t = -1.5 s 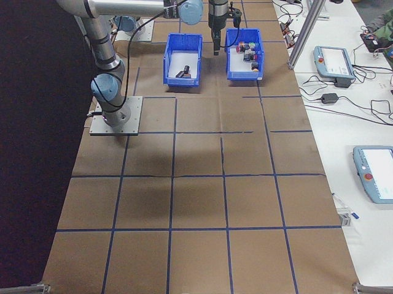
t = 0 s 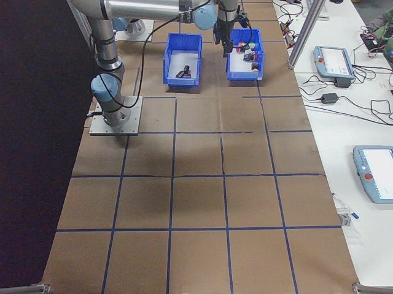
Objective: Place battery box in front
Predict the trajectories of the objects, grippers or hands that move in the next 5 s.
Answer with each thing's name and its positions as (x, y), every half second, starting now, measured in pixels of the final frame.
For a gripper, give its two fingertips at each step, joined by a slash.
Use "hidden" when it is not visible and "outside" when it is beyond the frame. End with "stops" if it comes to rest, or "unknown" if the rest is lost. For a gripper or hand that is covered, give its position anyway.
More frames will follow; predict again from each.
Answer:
blue bin with dark batteries: (183, 60) (183, 60) (183, 60) (183, 60) (183, 60) (182, 60) (182, 58) (181, 57) (189, 52) (199, 46) (210, 41)
blue bin with colored push buttons: (244, 55) (244, 55) (244, 55) (244, 55) (244, 55) (245, 54) (248, 52) (251, 49) (253, 61) (255, 75) (256, 88)
robot's left gripper: (171, 8)/(186, 12) (163, 29)/(178, 30) (159, 38)/(173, 39) (159, 47)/(173, 48) (163, 54)/(169, 54) (164, 56)/(165, 56) (164, 55)/(164, 55) (166, 52)/(166, 52) (169, 47)/(169, 47) (178, 37)/(178, 37) (193, 35)/(193, 35)
robot's right gripper: (218, 45)/(225, 57) (227, 40)/(240, 48) (231, 32)/(247, 35) (224, 34)/(239, 34) (219, 42)/(234, 43) (224, 47)/(232, 48) (230, 47)/(231, 47) (234, 42)/(235, 42) (241, 43)/(242, 43) (246, 56)/(247, 56) (239, 76)/(240, 76)

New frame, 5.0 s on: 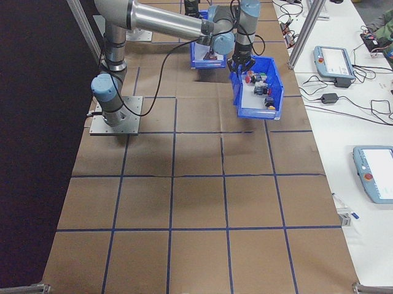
blue bin with dark batteries: (209, 40) (226, 42) (236, 46) (239, 52) (239, 56) (240, 60) stops
blue bin with colored push buttons: (257, 88) (243, 98) (234, 105) (229, 106) (224, 105) (218, 104) (212, 98) (204, 89) (196, 79) (192, 72) (192, 68)
robot's left gripper: (192, 35)/(192, 35) (210, 39)/(210, 39) (221, 47)/(221, 47) (223, 54)/(225, 54) (217, 55)/(232, 54) (220, 48)/(235, 46) (211, 27)/(225, 29) (199, 2)/(207, 8) outside outside outside
robot's right gripper: (239, 75)/(240, 75) (224, 89)/(225, 89) (211, 98)/(212, 98) (208, 98)/(210, 98) (206, 96)/(207, 96) (201, 95)/(202, 95) (191, 89)/(192, 89) (187, 82)/(188, 82) (181, 72)/(182, 72) (175, 64)/(176, 64) (176, 60)/(178, 60)

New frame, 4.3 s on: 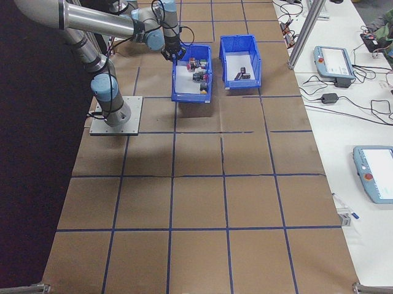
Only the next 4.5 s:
robot's right gripper: (177, 67)/(178, 67) (176, 61)/(177, 61) (170, 58)/(184, 57) (168, 55)/(183, 54) (168, 48)/(184, 49) (182, 50)/(196, 56) (195, 47)/(201, 57) (203, 44)/(203, 56) (210, 46)/(208, 58) (211, 46)/(209, 58)

